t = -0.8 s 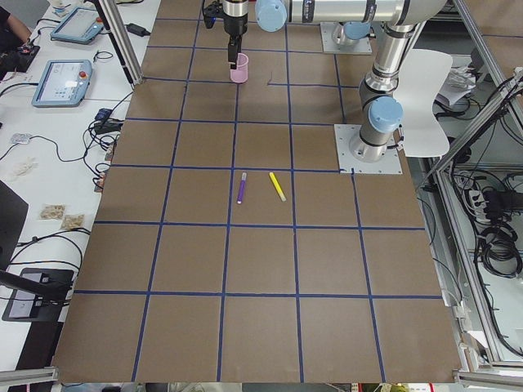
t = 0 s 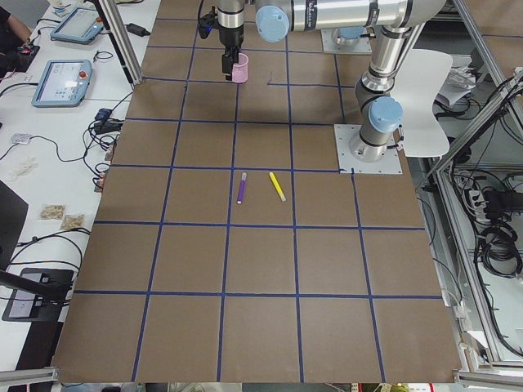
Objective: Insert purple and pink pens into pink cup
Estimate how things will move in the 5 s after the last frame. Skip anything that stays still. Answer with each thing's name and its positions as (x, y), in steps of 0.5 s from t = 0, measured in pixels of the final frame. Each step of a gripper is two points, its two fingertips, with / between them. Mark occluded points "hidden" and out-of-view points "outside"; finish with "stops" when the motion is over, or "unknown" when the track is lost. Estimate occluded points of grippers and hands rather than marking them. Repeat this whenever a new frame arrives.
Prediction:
right gripper: (228, 80)/(234, 71) (221, 113)/(235, 103) (214, 146)/(236, 136) (216, 170)/(240, 162) (225, 185)/(245, 183) (231, 191)/(247, 192) (234, 190)/(246, 191) (236, 190)/(245, 191) (238, 187)/(244, 188) (238, 183)/(244, 184) (238, 178)/(244, 179)

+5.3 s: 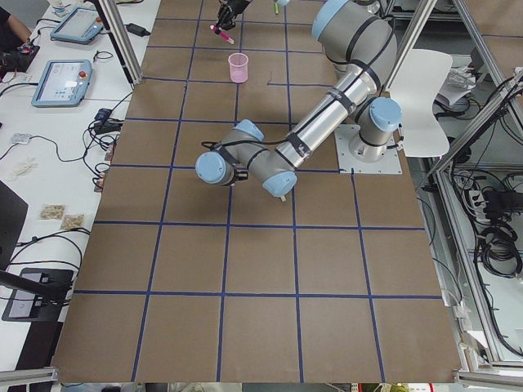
purple pen: hidden hidden (237, 99) (237, 78) (238, 61) (239, 49) (239, 42) hidden hidden hidden (241, 63)
pink pen: (222, 34) hidden hidden hidden (237, 66) (237, 66) (237, 66) hidden hidden hidden (237, 66)
left gripper: (217, 33)/(219, 29) (226, 39)/(228, 34) (235, 44)/(236, 39) outside outside outside outside outside outside outside outside
right gripper: (238, 176)/(244, 176) (236, 139)/(242, 137) (234, 103)/(240, 99) (239, 80)/(241, 76) (242, 61)/(242, 57) (239, 49)/(241, 46) (238, 47)/(241, 45) (238, 57)/(242, 55) (235, 57)/(243, 53) (235, 51)/(240, 45) (236, 47)/(238, 38)

